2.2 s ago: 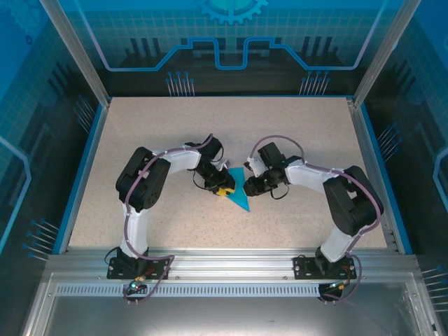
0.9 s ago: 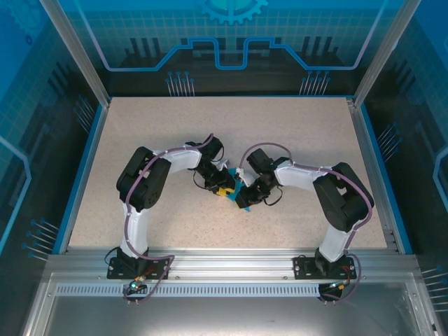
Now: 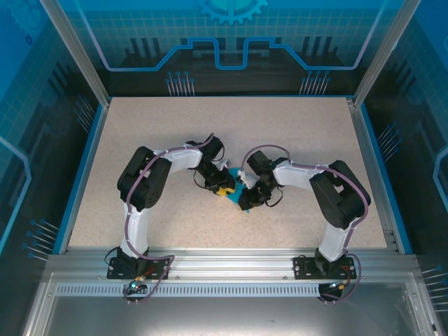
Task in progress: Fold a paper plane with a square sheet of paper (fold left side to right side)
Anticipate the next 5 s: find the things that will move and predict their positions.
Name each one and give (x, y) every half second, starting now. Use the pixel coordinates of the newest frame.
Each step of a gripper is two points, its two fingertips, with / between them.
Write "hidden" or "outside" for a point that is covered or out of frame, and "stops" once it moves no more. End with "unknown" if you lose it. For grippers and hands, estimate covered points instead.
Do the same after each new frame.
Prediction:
robot's left gripper: (228, 194)/(233, 192) (228, 193)/(234, 191) (228, 186)/(235, 184) (233, 197)/(238, 197) (235, 202)/(239, 201) (235, 200)/(240, 200) (227, 198)/(232, 197) (220, 188)/(225, 188) (236, 196)/(242, 196) stops

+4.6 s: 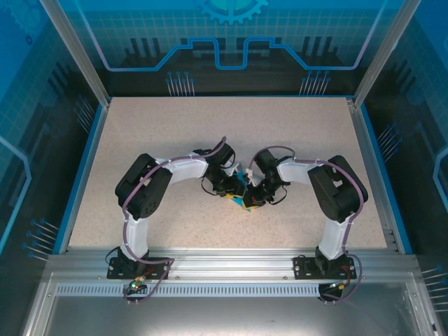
robot's right gripper: (245, 208)/(245, 208) (245, 208)/(245, 208) (248, 207)/(248, 207) (247, 208)/(247, 208) (254, 214)/(254, 214) (246, 203)/(246, 203) (247, 206)/(247, 206) stops

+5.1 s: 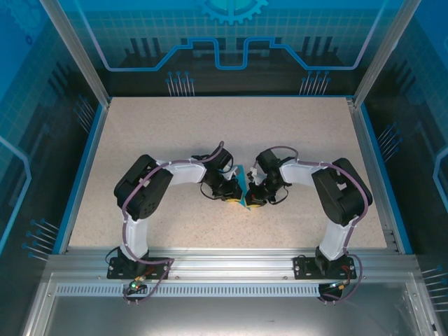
robot's left gripper: (237, 200)/(239, 200) (225, 188)/(227, 188) (210, 173)/(220, 170) (211, 191)/(222, 185) (222, 192)/(232, 188) (232, 184)/(235, 183) (229, 184)/(234, 182) (230, 186)/(236, 183) (231, 183)/(237, 181) stops
robot's right gripper: (248, 206)/(248, 206) (248, 206)/(248, 206) (248, 201)/(251, 201) (242, 191)/(251, 190) (247, 190)/(252, 190) (250, 187)/(258, 186) (246, 203)/(257, 197) (242, 203)/(253, 195) (237, 201)/(248, 192) (237, 203)/(247, 194) (239, 201)/(246, 195)

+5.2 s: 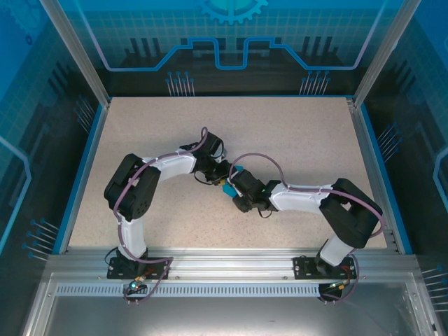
robot's left gripper: (229, 182)/(236, 179) (221, 179)/(232, 175) (214, 170)/(228, 164) (215, 185)/(225, 180) (230, 190)/(237, 187) (233, 191)/(241, 188) stops
robot's right gripper: (239, 200)/(245, 196) (237, 193)/(240, 192) (243, 199)/(245, 197) (244, 200)/(245, 199) (245, 199)/(246, 198) (245, 199)/(247, 198) (245, 198)/(248, 197) (249, 198)/(254, 196) (250, 205)/(254, 203) stops

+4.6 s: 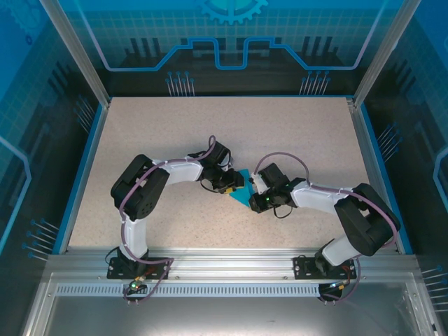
robot's left gripper: (235, 190)/(242, 187) (235, 190)/(243, 187) (235, 190)/(243, 187) (235, 190)/(243, 187) (235, 190)/(243, 187) (235, 190)/(243, 187) (235, 190)/(243, 187) (234, 190)/(243, 187) (238, 183)/(246, 181) (242, 183)/(250, 181) (241, 186)/(249, 183)
robot's right gripper: (252, 205)/(254, 204) (251, 205)/(253, 204) (251, 200)/(257, 199) (247, 193)/(251, 193) stops

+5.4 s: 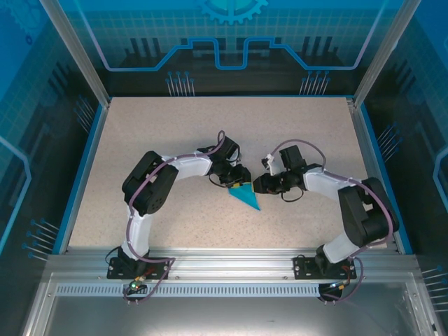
robot's left gripper: (241, 186)/(249, 183) (241, 186)/(249, 183) (241, 186)/(249, 183) (242, 186)/(249, 183) (243, 188)/(250, 185) (243, 189)/(251, 186) (243, 189)/(251, 186) (244, 189)/(251, 186) (243, 188)/(251, 186) (239, 184)/(247, 181) (227, 170)/(235, 166)
robot's right gripper: (252, 189)/(256, 189) (249, 200)/(253, 201) (249, 205)/(253, 205) (250, 206)/(253, 207) (252, 211)/(255, 212) (254, 215)/(257, 216) (260, 224)/(263, 224) (255, 209)/(256, 209) stops

